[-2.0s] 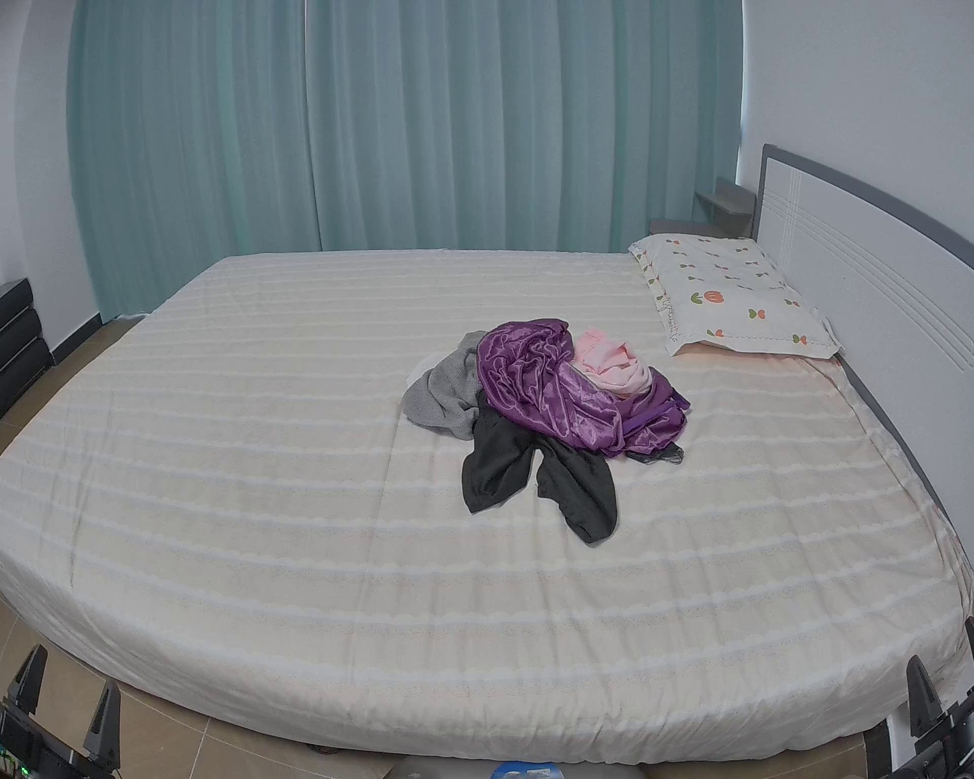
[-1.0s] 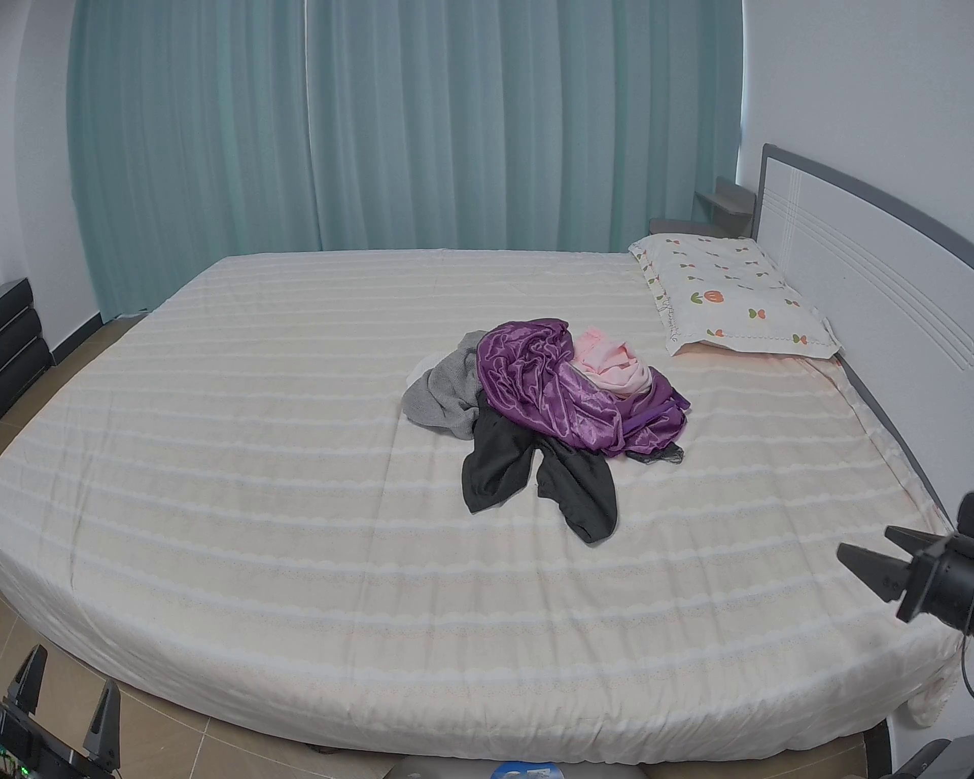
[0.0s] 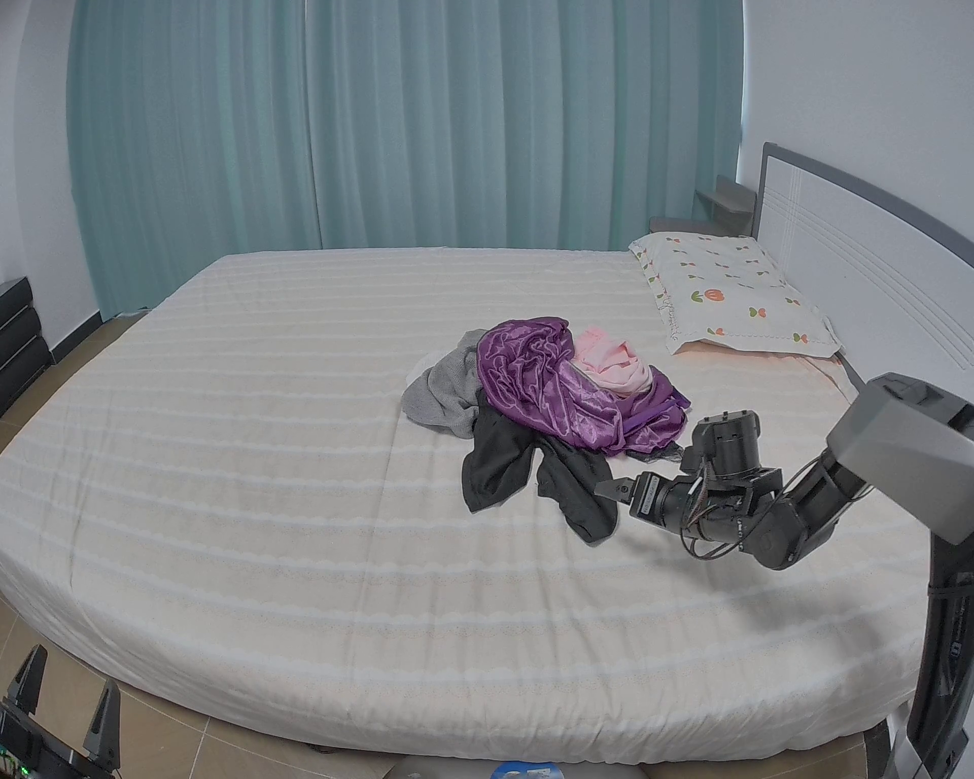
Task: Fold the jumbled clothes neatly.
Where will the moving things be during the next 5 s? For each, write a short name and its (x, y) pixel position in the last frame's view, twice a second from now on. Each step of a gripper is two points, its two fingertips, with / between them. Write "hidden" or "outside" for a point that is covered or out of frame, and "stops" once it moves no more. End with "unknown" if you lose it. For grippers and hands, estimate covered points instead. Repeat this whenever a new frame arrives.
black T-shirt: (548, 453) (548, 453) (548, 453) (546, 453) (537, 459) (545, 476) (578, 490) (603, 512) (604, 523) stops
robot's left gripper: (44, 648)/(111, 681) (44, 648)/(111, 681) (44, 648)/(111, 681) (44, 648)/(111, 681) (44, 648)/(111, 681) (44, 648)/(111, 681) (47, 648)/(115, 685) (37, 640)/(99, 672) (31, 583)/(84, 614) (120, 573)/(182, 602) (254, 579)/(326, 608)
robot's right gripper: (602, 489)/(655, 512) (577, 500)/(627, 525) (571, 504)/(606, 521) (595, 514)/(599, 516) (591, 509)/(595, 511) (601, 432)/(605, 433) (627, 411)/(630, 413) (652, 417)/(655, 419) (658, 439)/(661, 441) (669, 454)/(672, 456) (666, 438)/(669, 440)

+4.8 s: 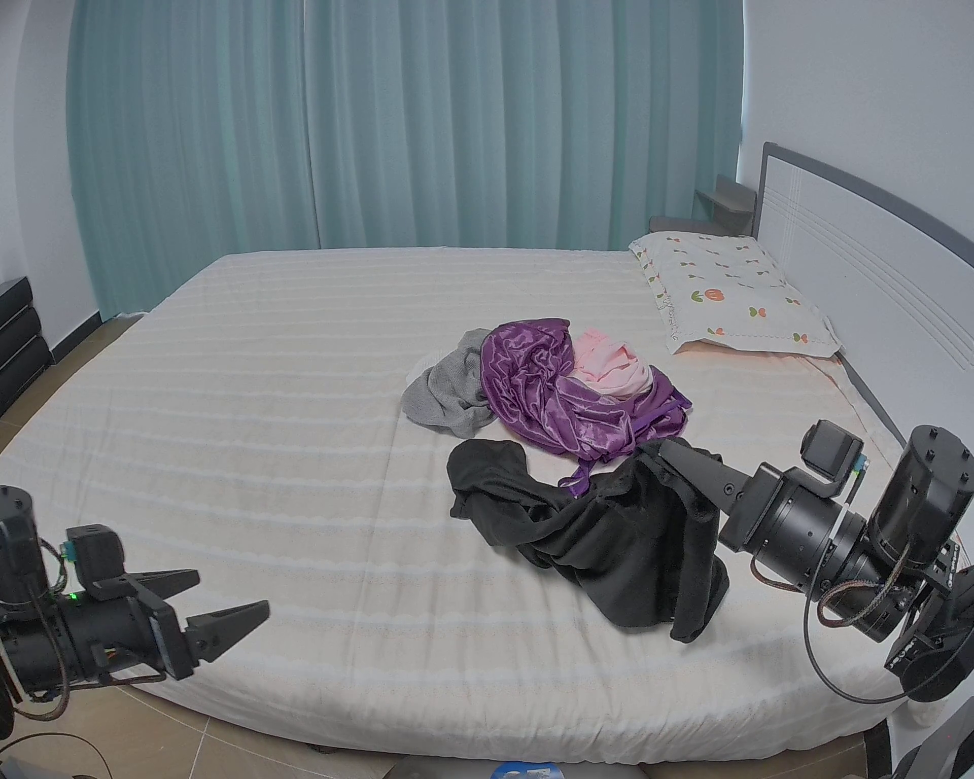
black T-shirt: (606, 533) (603, 514) (600, 515) (598, 517) (597, 515) (598, 509) (603, 509) (612, 513) (577, 457) (555, 478) (538, 522)
robot's left gripper: (194, 574)/(262, 604) (340, 583)/(419, 605) (404, 560)/(483, 567) (423, 562)/(493, 567) (441, 525)/(506, 525) (444, 515)/(508, 514) (465, 504)/(475, 503) (431, 488)/(435, 488) (372, 413)/(376, 411) (332, 390)/(335, 387) (349, 495)/(353, 492)
robot's right gripper: (668, 450)/(671, 451) (658, 426)/(661, 427) (643, 434)/(646, 435) (639, 433)/(642, 433) (632, 438)/(635, 438) (643, 411)/(646, 412) (651, 413)/(654, 414) (684, 403)/(687, 405) (699, 300)/(702, 303) (691, 312)/(694, 314) (681, 440)/(684, 443)

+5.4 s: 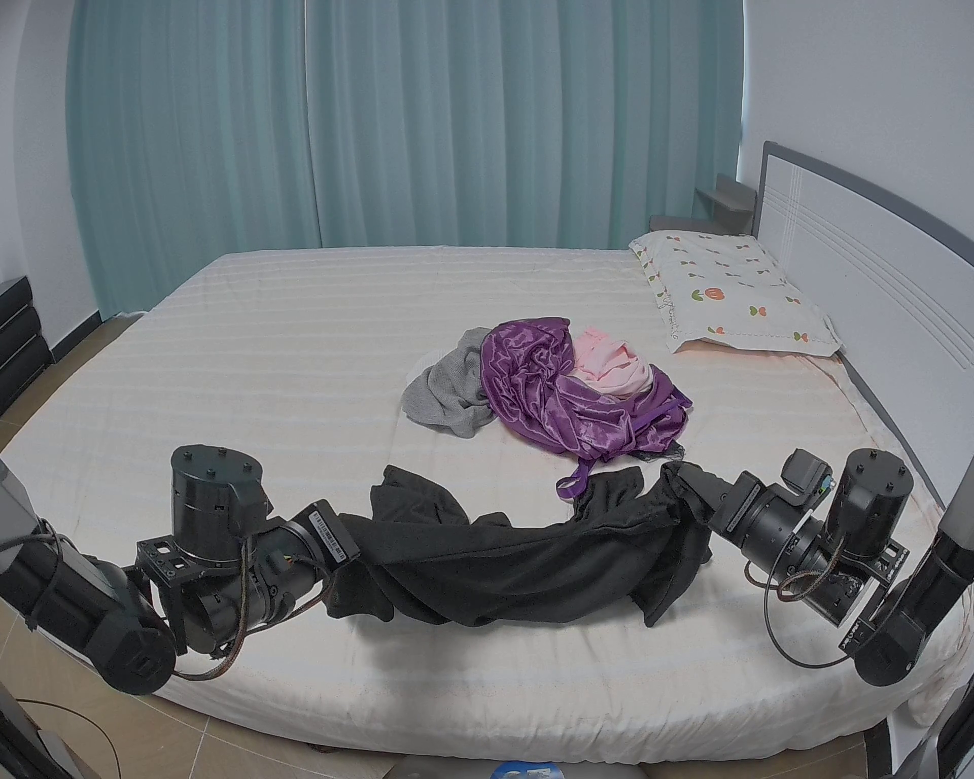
black T-shirt: (525, 557) (522, 547) (526, 543) (542, 537) (553, 542) (563, 547) (570, 551) (573, 554) (575, 560) (572, 526) (568, 438)
robot's left gripper: (348, 526)/(352, 524) (349, 531)/(352, 529) (348, 525)/(352, 522) (348, 519)/(351, 516) (345, 514)/(349, 511) (344, 512)/(348, 509) (344, 513)/(347, 510) (343, 516)/(346, 513) (335, 516)/(339, 513) (320, 504)/(323, 501) (311, 362)/(315, 358)
robot's right gripper: (685, 471)/(688, 474) (683, 480)/(685, 482) (683, 475)/(686, 477) (684, 470)/(687, 472) (686, 468)/(688, 470) (687, 465)/(690, 467) (689, 463)/(691, 465) (691, 462)/(693, 465) (713, 473)/(715, 475) (767, 424)/(768, 426) (804, 265)/(806, 269)

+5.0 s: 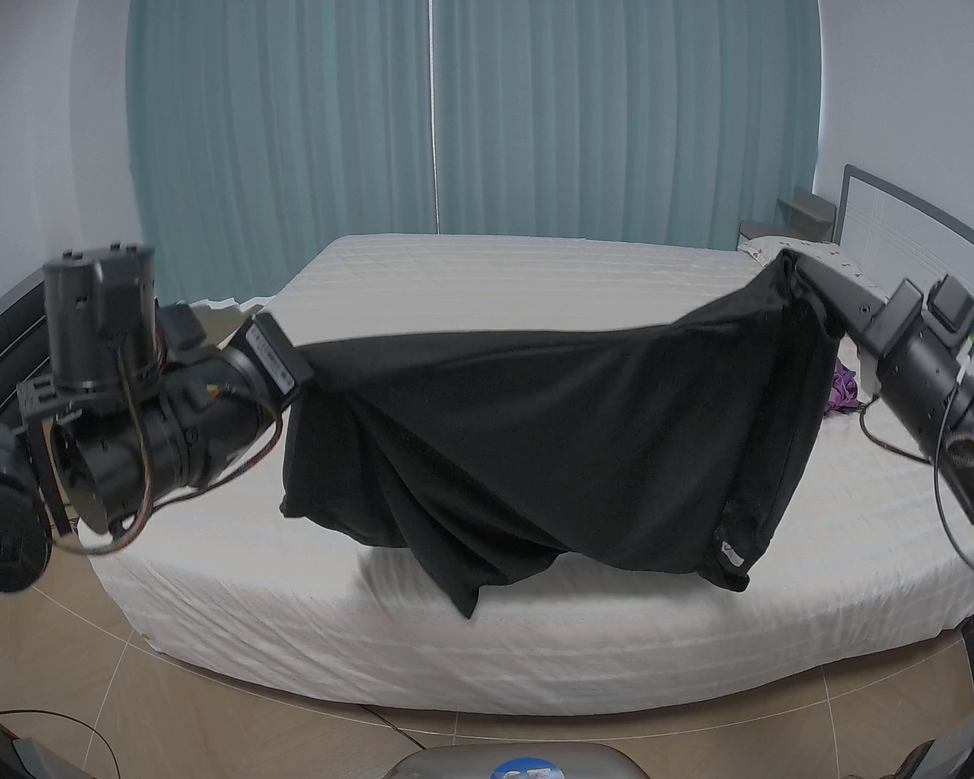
black T-shirt: (568, 438) (557, 489) (547, 540) (543, 568) (543, 580) (543, 580) (542, 578) (537, 569) (531, 558) (525, 546) (522, 547)
robot's left gripper: (311, 362)/(315, 358) (373, 345)/(377, 342) (398, 411)/(401, 409) (405, 462)/(413, 456) (381, 475)/(428, 429) (356, 504)/(405, 457) (333, 565)/(381, 510) (329, 580)/(376, 522) (330, 594)/(380, 538) (321, 613)/(374, 564) (321, 620)/(375, 575)
robot's right gripper: (804, 265)/(806, 269) (723, 265)/(726, 268) (682, 330)/(685, 332) (657, 394)/(665, 398) (648, 388)/(694, 419) (667, 423)/(709, 457) (688, 460)/(725, 501) (696, 493)/(731, 533) (691, 507)/(728, 546) (691, 510)/(728, 548) (690, 515)/(727, 553)

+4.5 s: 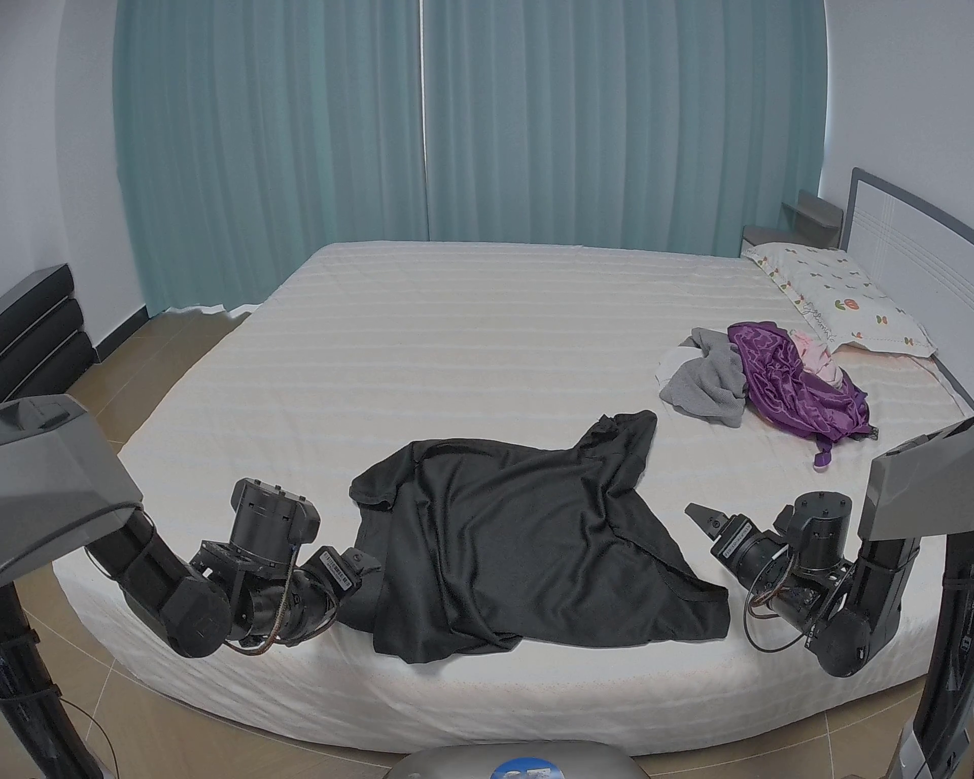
black T-shirt: (525, 546) (522, 547) (519, 547) (512, 548) stops
robot's left gripper: (321, 613)/(374, 564) (321, 620)/(375, 575) (331, 598)/(334, 595) (281, 604)/(284, 602) stops
robot's right gripper: (691, 510)/(728, 548) (690, 515)/(727, 553) (690, 517)/(728, 555) (681, 520)/(720, 556) (656, 531)/(703, 556) (636, 505)/(687, 528) (618, 484)/(668, 510) (588, 502)/(639, 530) (622, 478)/(668, 509) (686, 451)/(725, 487) (665, 503)/(707, 531)

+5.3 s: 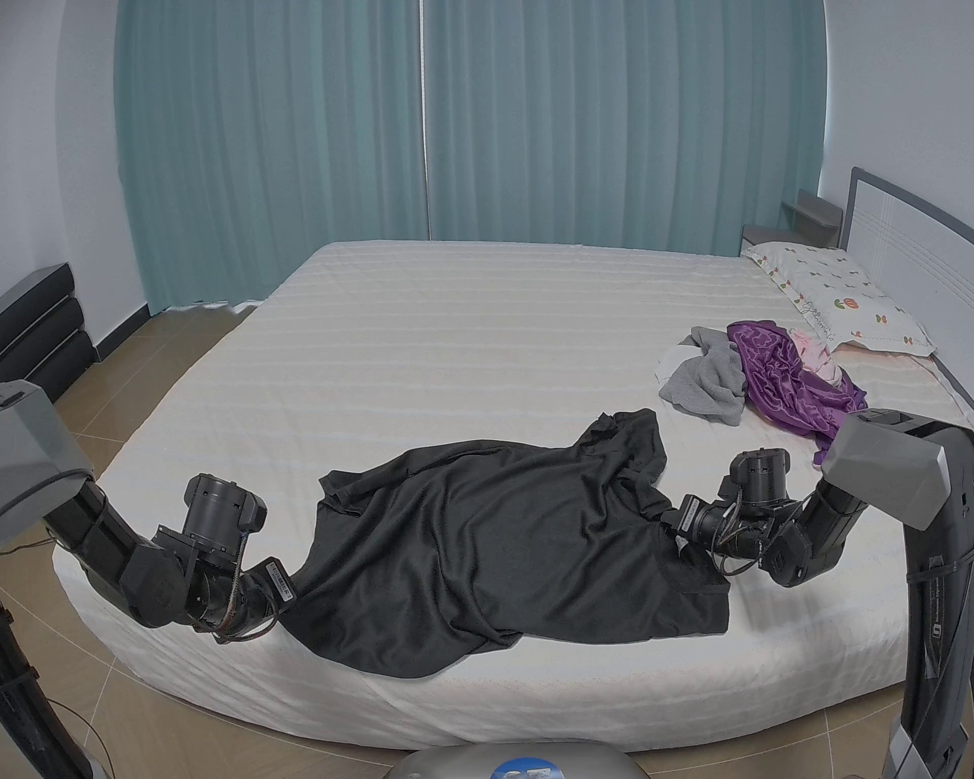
black T-shirt: (510, 548) (511, 539) (527, 511) (521, 516) (521, 517) (521, 517) (521, 517) (516, 514) (505, 505) stops
robot's left gripper: (277, 605)/(281, 603) (277, 599)/(280, 597) (275, 579)/(279, 577) stops
robot's right gripper: (665, 518)/(675, 523) (691, 444)/(694, 446) (716, 388)/(719, 390) (690, 414)/(729, 445) (701, 460)/(739, 491) (689, 521)/(729, 550) (682, 528)/(721, 555) (696, 530)/(698, 532) (698, 450)/(700, 452) (677, 426)/(689, 438) (672, 431)/(709, 466)

